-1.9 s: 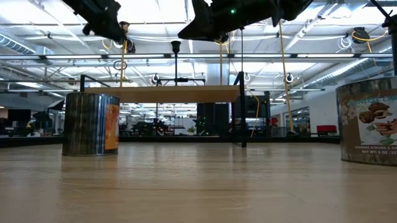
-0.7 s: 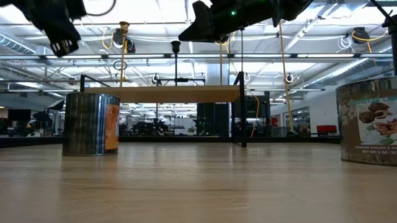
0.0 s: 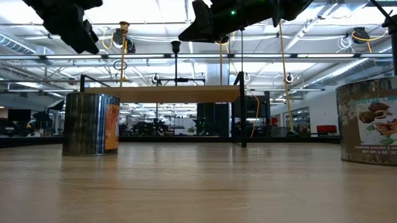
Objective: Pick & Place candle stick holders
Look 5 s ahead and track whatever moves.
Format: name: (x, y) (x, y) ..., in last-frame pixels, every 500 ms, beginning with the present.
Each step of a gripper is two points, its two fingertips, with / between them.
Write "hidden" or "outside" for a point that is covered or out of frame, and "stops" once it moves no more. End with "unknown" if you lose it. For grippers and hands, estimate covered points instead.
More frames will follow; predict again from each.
shiny metal candle tin with orange label: (91, 124) (91, 124) (90, 122) (88, 118) (99, 89) (114, 55) (114, 61) (114, 67) (114, 72) stops
robot's left gripper: (97, 52)/(97, 51) (106, 85)/(103, 82) (98, 109)/(93, 107) (99, 110)/(99, 110) (131, 61)/(131, 61) (116, 47)/(116, 47) (110, 57)/(110, 57) (111, 67)/(112, 67) (112, 67)/(113, 67) (109, 55)/(110, 54) (105, 13)/(104, 11)

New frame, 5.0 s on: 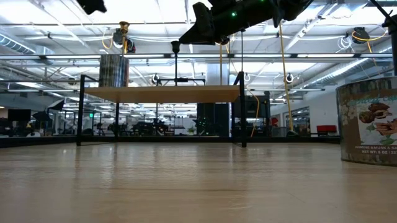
candle tin with orange strawberry label: hidden hidden hidden hidden hidden hidden (0, 73) (89, 52) (160, 37) (168, 52) (166, 69)
robot's left gripper: (105, 13)/(104, 11) (103, 4)/(100, 0) (94, 47)/(85, 40) (100, 35)/(75, 16) (52, 37)/(1, 3) (31, 40)/outside (0, 71)/outside (120, 46)/(120, 45) (160, 32)/(160, 32) (170, 46)/(170, 46) (166, 62)/(167, 61)
robot's right gripper: (182, 41)/(183, 41) (182, 43)/(184, 43) (182, 43)/(184, 44) (184, 50)/(186, 50) (180, 48)/(181, 50) (192, 49)/(191, 52) (192, 40)/(191, 43) (191, 39)/(190, 42) (198, 52)/(197, 55) (205, 55)/(204, 58) (204, 54)/(203, 57)

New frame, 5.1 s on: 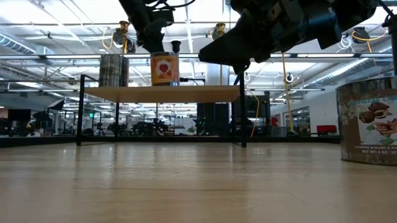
candle tin with brown label: (378, 121) (378, 121) (378, 121) (378, 121) (378, 121) (378, 121) (378, 121) (378, 121) (383, 117) (343, 101) (271, 78)
robot's left gripper: (166, 62)/(166, 62) (169, 66)/(170, 65) (167, 61)/(168, 61) (161, 19)/(163, 17) outside (135, 27)/(133, 24) stops
robot's right gripper: (204, 54)/(203, 57) (204, 54)/(203, 57) (204, 54)/(203, 57) (201, 41)/(199, 44) outside (218, 15)/(215, 20) (302, 68)/(299, 76) (361, 85)/(355, 91) (366, 104)/(363, 106) (339, 82)/(339, 82) outside

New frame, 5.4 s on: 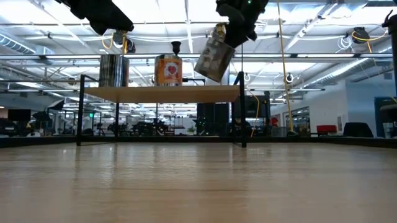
candle tin with brown label: (215, 60) (221, 65) (223, 68) stops
robot's left gripper: (133, 26)/(131, 23) (133, 26)/(131, 23) (133, 26)/(131, 23) (132, 24)/(131, 21) (107, 11)/(106, 8) (103, 36)/(102, 34) (99, 32)/(98, 31) (95, 36)/(93, 34) (98, 50)/(96, 49) (106, 57)/(105, 57) (107, 69)/(105, 69)
robot's right gripper: (223, 51)/(223, 51) (230, 61)/(230, 61) (228, 60)/(229, 61) (220, 44)/(223, 46) outside (285, 14)/(281, 20) (308, 17)/(302, 23) (316, 29)/(311, 34) (317, 31)/(311, 36) (326, 29)/(319, 33) (328, 42)/(321, 46)

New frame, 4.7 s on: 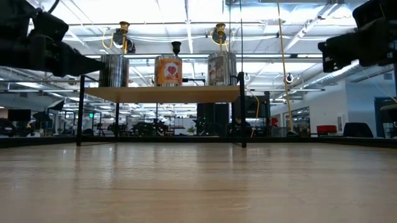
robot's left gripper: (106, 65)/(105, 65) (106, 76)/(104, 75) (105, 81)/(103, 80) (105, 81)/(103, 81) (106, 79)/(104, 78) stops
robot's right gripper: (327, 37)/(320, 41) (329, 48)/(322, 51) (329, 53)/(322, 56) (328, 46)/(321, 49) stops

